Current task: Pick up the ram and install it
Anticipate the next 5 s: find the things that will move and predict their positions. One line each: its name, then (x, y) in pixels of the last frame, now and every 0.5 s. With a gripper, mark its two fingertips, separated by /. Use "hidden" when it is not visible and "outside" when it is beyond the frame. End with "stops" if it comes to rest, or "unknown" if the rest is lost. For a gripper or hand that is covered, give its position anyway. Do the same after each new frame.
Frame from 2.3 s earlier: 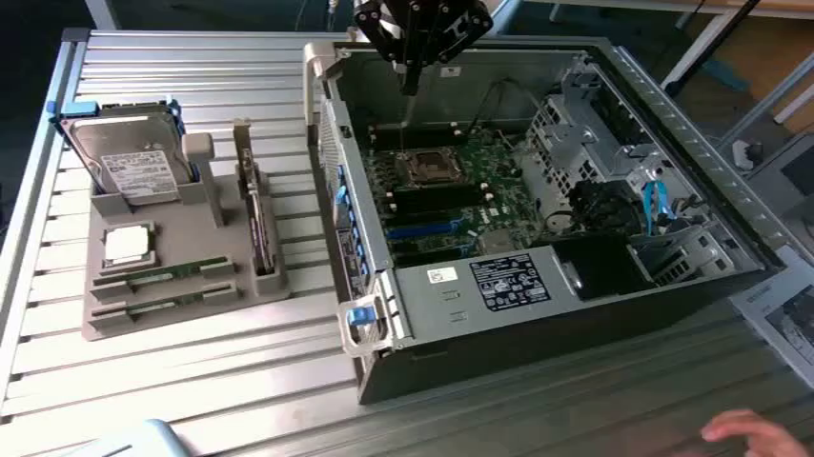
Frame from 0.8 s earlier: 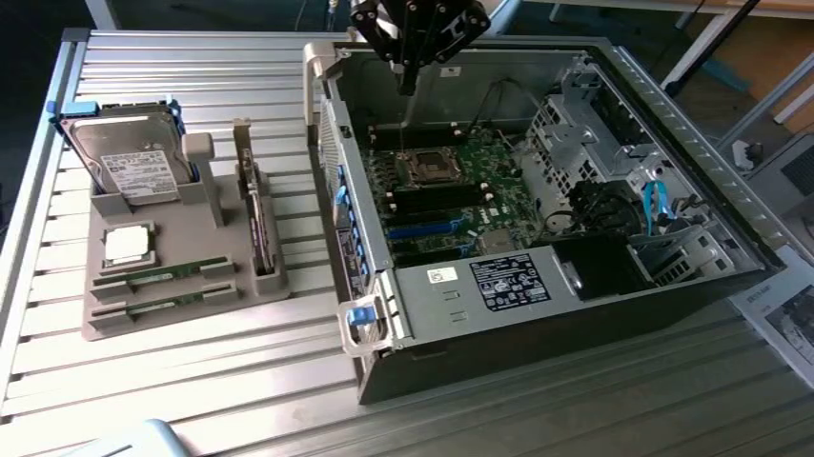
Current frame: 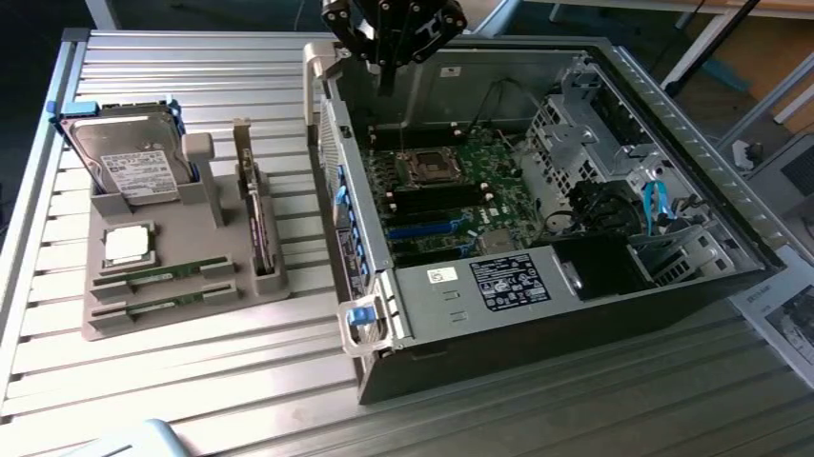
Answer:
black robot gripper: (383, 95)/(389, 95) (370, 95)/(378, 95) (352, 96)/(360, 96) (332, 97)/(340, 97) (311, 98)/(318, 98) (287, 99)/(295, 99) (264, 99)/(272, 99) (240, 100)/(248, 100) (216, 101)/(225, 101) (198, 102)/(206, 102) (175, 103)/(184, 103)

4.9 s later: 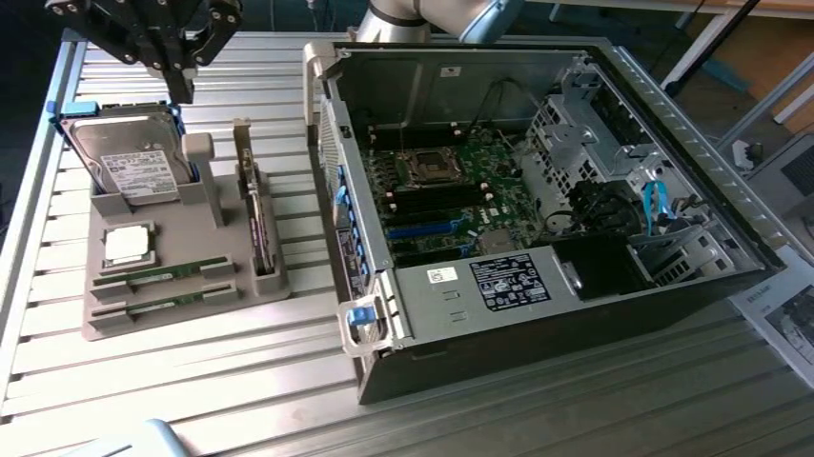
black robot gripper: (179, 103)/(188, 103) (159, 104)/(168, 104) (139, 105)/(148, 105) (127, 105)/(136, 105) (125, 105)/(134, 105) (124, 106)/(133, 106) (123, 109)/(132, 109) (122, 114)/(131, 114) (121, 121)/(130, 121) (120, 128)/(129, 128) (120, 135)/(129, 135)

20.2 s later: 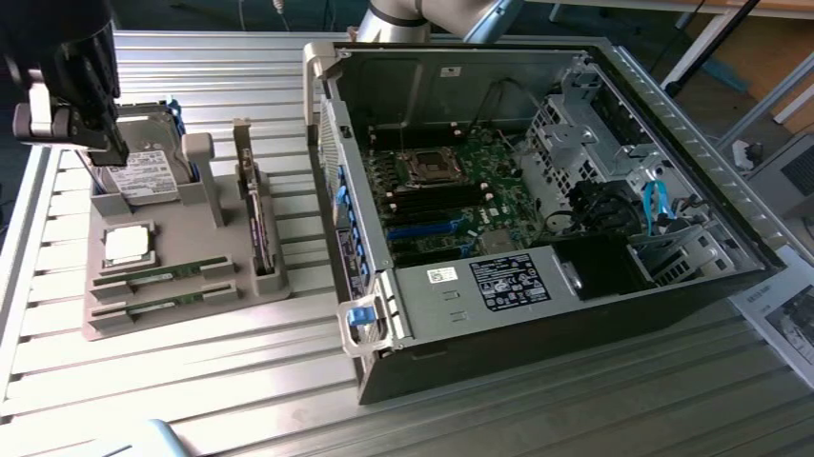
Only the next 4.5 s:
black robot gripper: (111, 165)/(112, 160) (116, 178)/(118, 173) (119, 184)/(120, 179) (122, 192)/(123, 187) (125, 199)/(126, 194) (125, 199)/(126, 194) (124, 202)/(127, 191) (123, 205)/(127, 187) stops

